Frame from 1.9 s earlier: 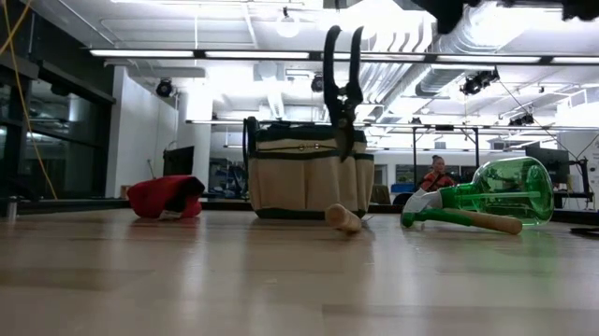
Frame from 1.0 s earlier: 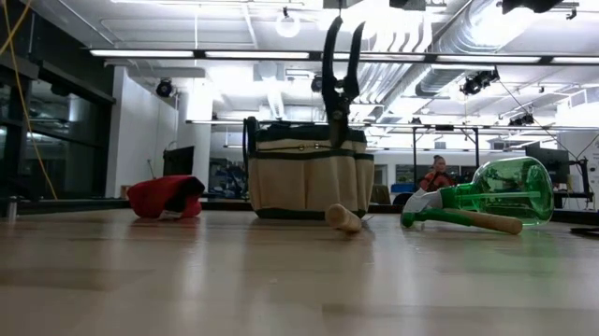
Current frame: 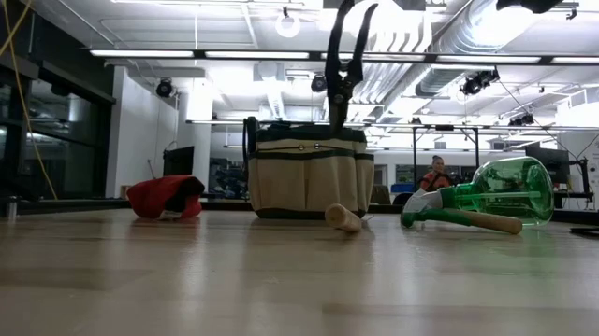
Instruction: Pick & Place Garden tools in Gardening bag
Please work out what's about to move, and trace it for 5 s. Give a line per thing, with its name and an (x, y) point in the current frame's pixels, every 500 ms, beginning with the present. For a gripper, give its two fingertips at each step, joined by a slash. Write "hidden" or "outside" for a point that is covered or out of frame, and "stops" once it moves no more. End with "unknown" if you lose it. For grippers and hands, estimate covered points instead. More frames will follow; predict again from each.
black pruning shears: (344, 69) (362, 65) (350, 74) (346, 76) (346, 77) (352, 81) (355, 83) (351, 82) (362, 77) (398, 91) (378, 116)
robot's left gripper: outside outside outside outside outside outside outside outside (282, 16)/(285, 15) stops
robot's right gripper: outside outside outside outside outside outside outside outside outside outside (369, 26)/(369, 26)

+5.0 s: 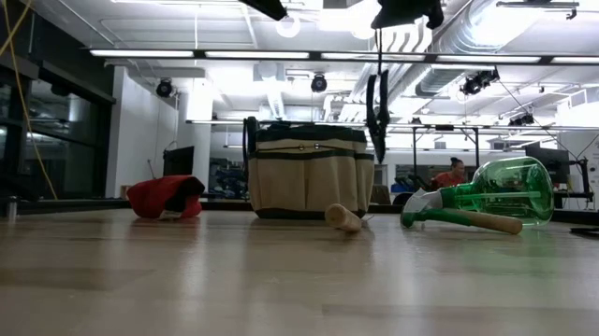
black pruning shears: (378, 116) (371, 110) (368, 107) (365, 105) (364, 103) (366, 105) (368, 106) (375, 118) (375, 132) (373, 143) (366, 147)
robot's right gripper: (369, 26)/(369, 26) (362, 16)/(362, 16) (360, 10)/(360, 10) (356, 1)/(357, 1) (350, 7)/(350, 8) (353, 10)/(353, 10) (365, 15)/(365, 15) (376, 31)/(376, 31) (383, 44)/(383, 44) (375, 56)/(376, 56) (354, 61)/(354, 61)

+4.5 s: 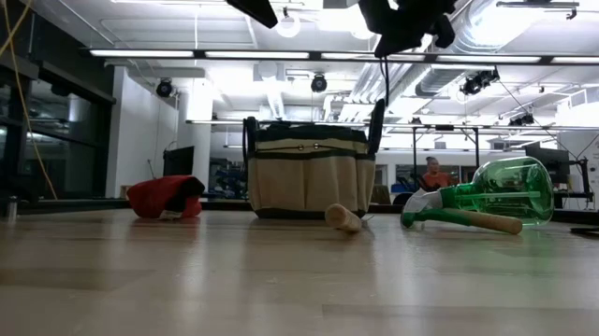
black pruning shears: (373, 143) (366, 147) (359, 151) (356, 154) (358, 157) stops
robot's left gripper: (272, 27)/(275, 25) (272, 27)/(274, 25) (270, 28)/(273, 27) (269, 30)/(271, 28) (268, 30)/(270, 29) (266, 52)/(267, 51) (241, 38)/(243, 34) (223, 48)/(225, 43) (217, 54)/(219, 50) stops
robot's right gripper: (375, 56)/(376, 56) (354, 61)/(354, 61) (344, 57)/(344, 57) (334, 65)/(334, 65) (336, 78)/(336, 78) (346, 97)/(346, 97) (358, 108)/(358, 108) (364, 122)/(364, 122) (357, 116)/(357, 116) (354, 115)/(354, 115) (358, 119)/(358, 119)

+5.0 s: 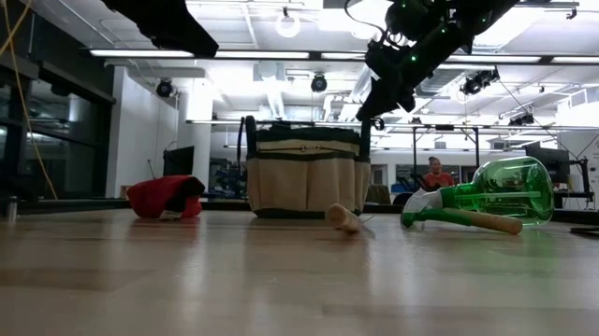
robot's left gripper: (216, 54)/(218, 49) (216, 54)/(218, 49) (215, 54)/(218, 49) (216, 54)/(218, 49) (216, 54)/(218, 49) (214, 56)/(216, 51) (213, 58)/(215, 53) (211, 61)/(213, 57) (208, 66)/(209, 62) stops
robot's right gripper: (358, 119)/(358, 119) (348, 126)/(348, 126) (348, 108)/(349, 108) (348, 97)/(357, 105) (357, 89)/(368, 98) (379, 85)/(391, 93) (416, 89)/(434, 104) (500, 100)/(527, 116) (549, 101)/(590, 113) outside outside

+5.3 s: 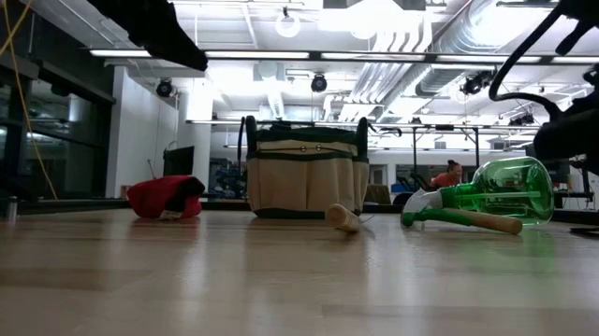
wooden-handled metal trowel: (592, 231) (592, 231) (592, 231) (584, 230) (577, 216) (551, 157) (494, 85) (429, 51) (384, 50) (339, 49) (325, 42)
robot's left gripper: (207, 68)/(207, 63) (206, 68)/(206, 64) (206, 69)/(206, 64) (206, 69)/(206, 64) (206, 68)/(206, 64) (216, 53)/(212, 47) (221, 47)/(218, 40) (245, 44)/(238, 42) (269, 26)/(261, 37) (308, 22)/(303, 42) (324, 37)/(320, 61)
robot's right gripper: outside outside outside outside outside outside (545, 91)/(548, 100) (447, 51)/(451, 63) (392, 35)/(397, 47) (350, 31)/(354, 43) (334, 26)/(336, 39)

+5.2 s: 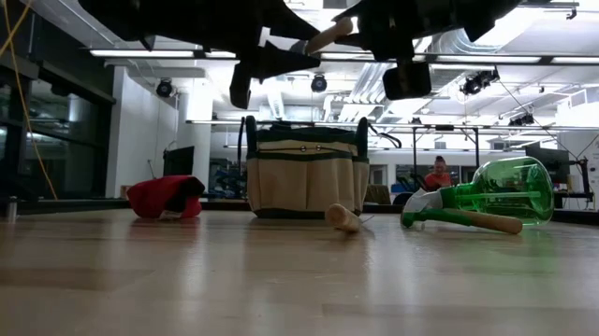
wooden-handled metal trowel: (320, 39) (318, 47) (318, 49) (316, 45) (288, 26) (257, 5) (254, 6) (252, 13) (257, 14) (253, 15) (249, 16)
robot's left gripper: (323, 38)/(319, 62) (321, 48)/(320, 56) (320, 53)/(319, 61) (320, 48)/(319, 53) outside outside outside outside outside outside outside
robot's right gripper: (332, 21)/(334, 34) (333, 23)/(335, 35) outside/(345, 25) (371, 29)/(369, 58) (380, 22)/(373, 40) outside outside outside outside outside outside

